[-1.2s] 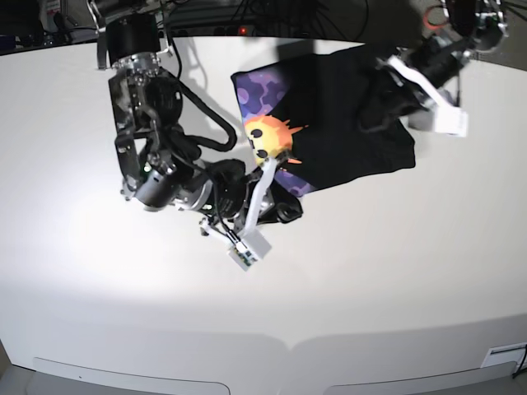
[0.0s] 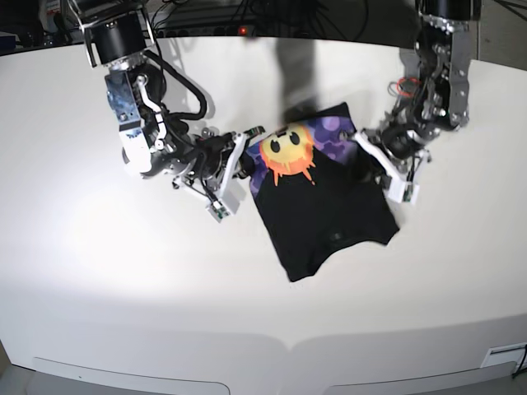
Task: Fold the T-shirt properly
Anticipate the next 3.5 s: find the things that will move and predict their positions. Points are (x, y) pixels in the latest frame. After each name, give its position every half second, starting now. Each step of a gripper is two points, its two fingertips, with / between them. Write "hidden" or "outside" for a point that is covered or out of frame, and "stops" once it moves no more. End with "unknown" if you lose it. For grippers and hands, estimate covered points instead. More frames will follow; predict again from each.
robot's left gripper: (350, 175)/(350, 175) (361, 207)/(361, 207) (377, 206)/(376, 206) (402, 89)/(401, 89) outside outside outside outside
robot's right gripper: (256, 165)/(256, 166) (272, 145)/(271, 146) (175, 189)/(174, 189) (104, 89)/(104, 89) (115, 9)/(114, 9) outside outside outside

